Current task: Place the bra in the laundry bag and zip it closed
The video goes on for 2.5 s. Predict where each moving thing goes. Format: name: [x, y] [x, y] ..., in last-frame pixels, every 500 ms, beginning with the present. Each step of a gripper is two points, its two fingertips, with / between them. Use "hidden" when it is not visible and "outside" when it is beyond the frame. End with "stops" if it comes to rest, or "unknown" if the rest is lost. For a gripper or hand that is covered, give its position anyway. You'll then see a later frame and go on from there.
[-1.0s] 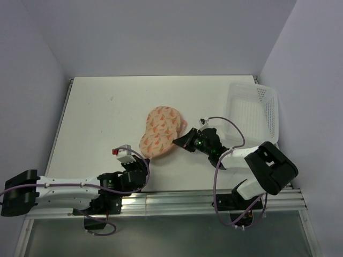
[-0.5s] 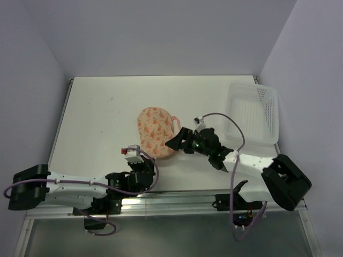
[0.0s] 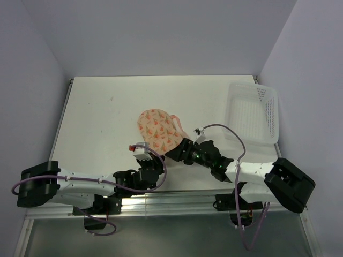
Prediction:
peach patterned laundry bag: [160, 133] [159, 132] [160, 130] [161, 121] [163, 124] [163, 124]
robot's left gripper: [164, 156]/[164, 156] [160, 157]/[160, 157] [143, 160]/[143, 160] [140, 150]/[154, 147] [130, 146]/[146, 143] [129, 146]/[144, 145]
robot's right gripper: [166, 153]/[174, 156] [172, 148]/[172, 148] [176, 144]/[176, 144] [166, 134]/[178, 138] [186, 133]/[198, 132] [220, 125]/[233, 125]

